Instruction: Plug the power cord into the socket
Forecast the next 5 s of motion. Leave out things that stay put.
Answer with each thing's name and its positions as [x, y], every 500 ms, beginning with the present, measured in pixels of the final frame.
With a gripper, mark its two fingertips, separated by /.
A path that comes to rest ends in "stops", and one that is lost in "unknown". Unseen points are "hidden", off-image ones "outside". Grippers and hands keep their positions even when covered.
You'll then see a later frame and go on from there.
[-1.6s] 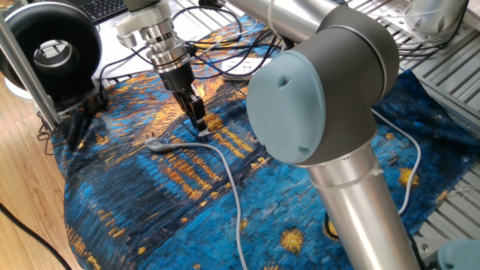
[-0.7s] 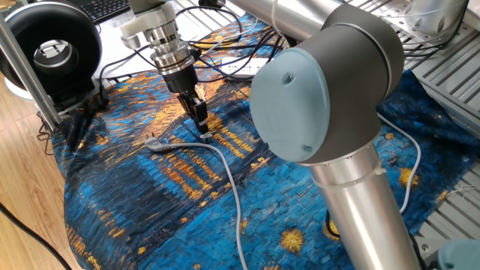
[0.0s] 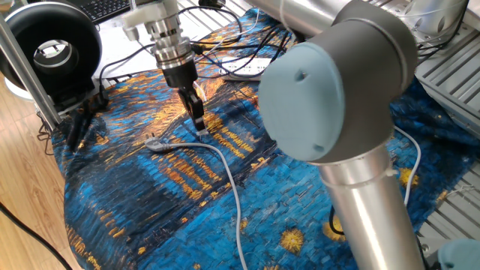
small white plug: [201, 130] [200, 103] [199, 76] [208, 67] [217, 58] [220, 56] [222, 57] [223, 57] [227, 56] [233, 56] [236, 56]
gripper: [202, 129]/[201, 128] [203, 104]/[202, 102] [199, 77]/[198, 74] [208, 64]/[207, 62] [212, 60]/[211, 58] [227, 51]/[227, 49] [235, 52]/[234, 49] [224, 55]/[223, 53] [224, 57]/[223, 54] [231, 54]/[231, 52] [237, 53]/[237, 50]

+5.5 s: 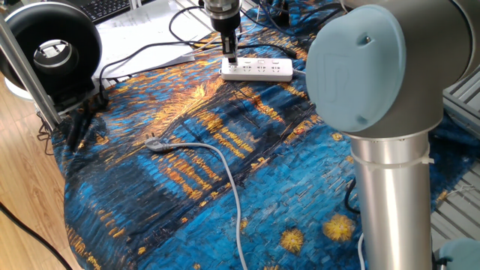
gripper: [233, 60]/[233, 58] [233, 59]/[233, 57] [236, 59]/[236, 57] [236, 60]/[236, 57] [235, 60]/[235, 57] [233, 60]/[234, 57] [232, 60]/[232, 58] [231, 61]/[231, 58] [230, 61]/[230, 59] [228, 64]/[228, 62] [225, 66]/[225, 64]

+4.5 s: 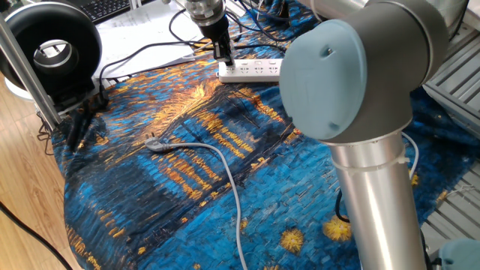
gripper: [228, 64]/[228, 62] [225, 66]/[225, 64] [225, 63]/[225, 61] [225, 63]/[225, 59] [224, 65]/[223, 57] [224, 63]/[223, 55] [224, 59]/[223, 52] [224, 60]/[222, 54] [223, 58]/[221, 52] [227, 54]/[224, 48] [230, 57]/[227, 51]

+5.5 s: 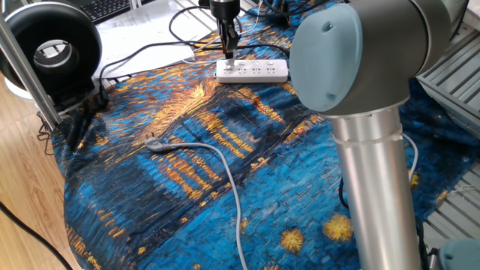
gripper: [229, 58]/[226, 53] [228, 59]/[225, 53] [230, 60]/[227, 55] [231, 62]/[228, 57] [231, 62]/[228, 57] [230, 62]/[229, 60] [229, 64]/[229, 62] stops

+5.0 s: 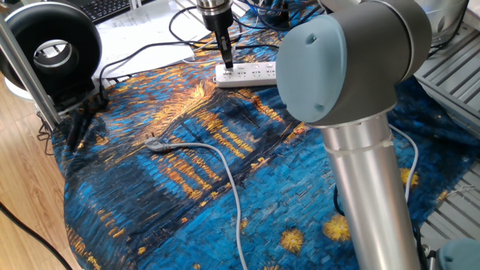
small white plug: [230, 66] [229, 66] [228, 67] [228, 67] [229, 66] [232, 66] [233, 65] [231, 64] [234, 59] stops
gripper: [228, 66]/[228, 64] [228, 66]/[228, 64] [226, 66]/[226, 65] [226, 66]/[226, 64] [228, 65]/[228, 63] [230, 64]/[230, 62] [233, 64]/[233, 61] [230, 61]/[230, 59] [232, 57]/[232, 55] [235, 53]/[235, 50] [231, 54]/[231, 52]

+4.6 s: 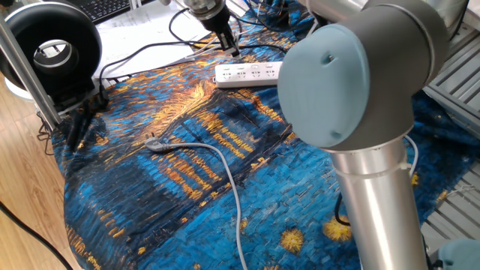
small white plug: [237, 56] [233, 57] [230, 62] [228, 67] stops
gripper: [235, 53]/[235, 50] [231, 54]/[230, 52] [228, 58]/[228, 55] [227, 64]/[226, 61] [229, 65]/[229, 63] [227, 65]/[227, 63] [228, 64]/[227, 61] [226, 64]/[226, 61] stops

